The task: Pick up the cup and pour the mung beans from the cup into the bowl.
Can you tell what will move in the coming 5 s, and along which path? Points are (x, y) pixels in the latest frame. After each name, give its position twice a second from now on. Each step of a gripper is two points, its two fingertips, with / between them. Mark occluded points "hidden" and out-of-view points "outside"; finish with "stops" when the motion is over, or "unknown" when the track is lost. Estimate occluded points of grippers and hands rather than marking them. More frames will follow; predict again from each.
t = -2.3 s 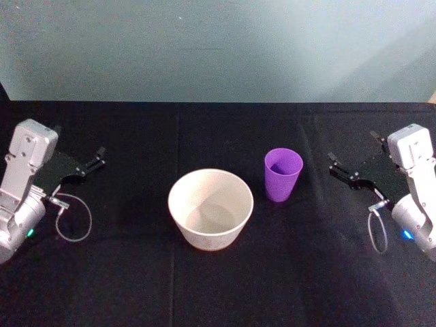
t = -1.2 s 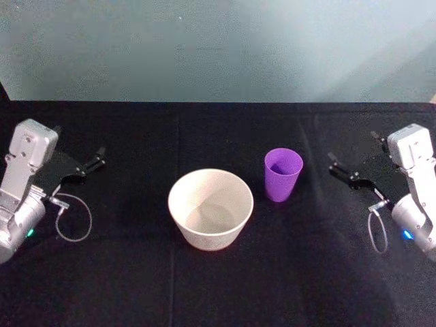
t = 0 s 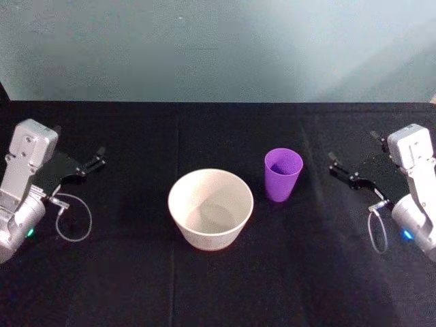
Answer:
purple plastic cup: (281, 174) (281, 174) (281, 174) (281, 174) (281, 174) (281, 174) (281, 174) (284, 169) (291, 160) (294, 157) (294, 157)
robot's right gripper: (332, 158)/(370, 137) (333, 161)/(371, 140) (316, 191)/(352, 167) (285, 198)/(319, 174) (267, 185)/(301, 163) (261, 179)/(294, 158) (261, 178)/(289, 161) (265, 171)/(290, 155) (274, 160)/(300, 144) stops

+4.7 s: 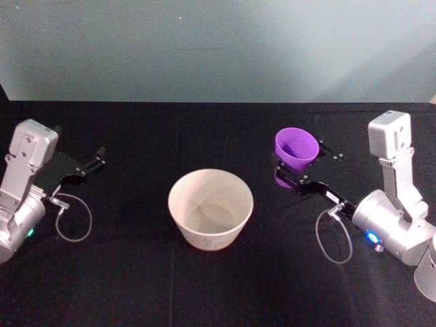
purple plastic cup: (294, 157) (294, 157) (294, 157) (294, 157) (294, 157) (294, 157) (294, 157) (294, 157) (294, 157) (294, 157) (283, 155)

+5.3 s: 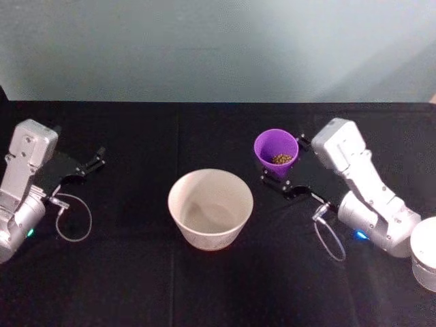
purple plastic cup: (277, 155) (263, 159) (249, 163) (240, 169) (238, 170) (236, 170) (236, 171) (233, 169) (231, 167) stops
mung beans: (281, 162) (269, 165) (257, 167) (247, 174) (239, 176) (234, 179) (233, 180) (224, 185) (216, 193) (210, 212) (210, 215)
robot's right gripper: (260, 166)/(283, 141) (246, 173)/(264, 143) (239, 178)/(250, 146) (232, 182)/(237, 151) (230, 183)/(230, 152) (230, 183)/(227, 154) (229, 184)/(225, 155) (227, 184)/(218, 157) (228, 181)/(215, 156) stops

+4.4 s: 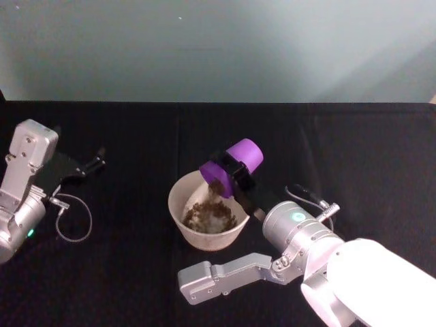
purple plastic cup: (231, 167) (230, 167) (229, 167) (229, 166) (228, 166) (225, 166) (221, 166) (231, 160) (253, 153) (274, 143) (284, 146)
robot's right gripper: (228, 180)/(215, 156) (227, 181)/(214, 157) (228, 181)/(214, 157) (228, 180)/(213, 157) (228, 178)/(211, 157) (226, 177)/(205, 160) (225, 176)/(200, 165) (227, 174)/(206, 157) (248, 165)/(250, 134) (261, 154)/(282, 124) (266, 151)/(293, 129)

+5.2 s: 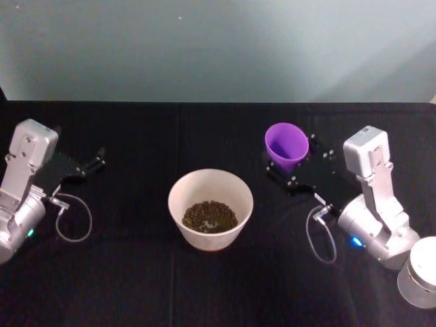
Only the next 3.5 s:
purple plastic cup: (285, 150) (284, 162) (283, 175) (281, 185) stops
robot's right gripper: (265, 158)/(292, 139) (265, 178)/(290, 163) (262, 183)/(292, 165) (262, 175)/(296, 154) (271, 153)/(307, 131) (308, 145)/(345, 128) (309, 166)/(345, 151) (309, 165)/(345, 150)

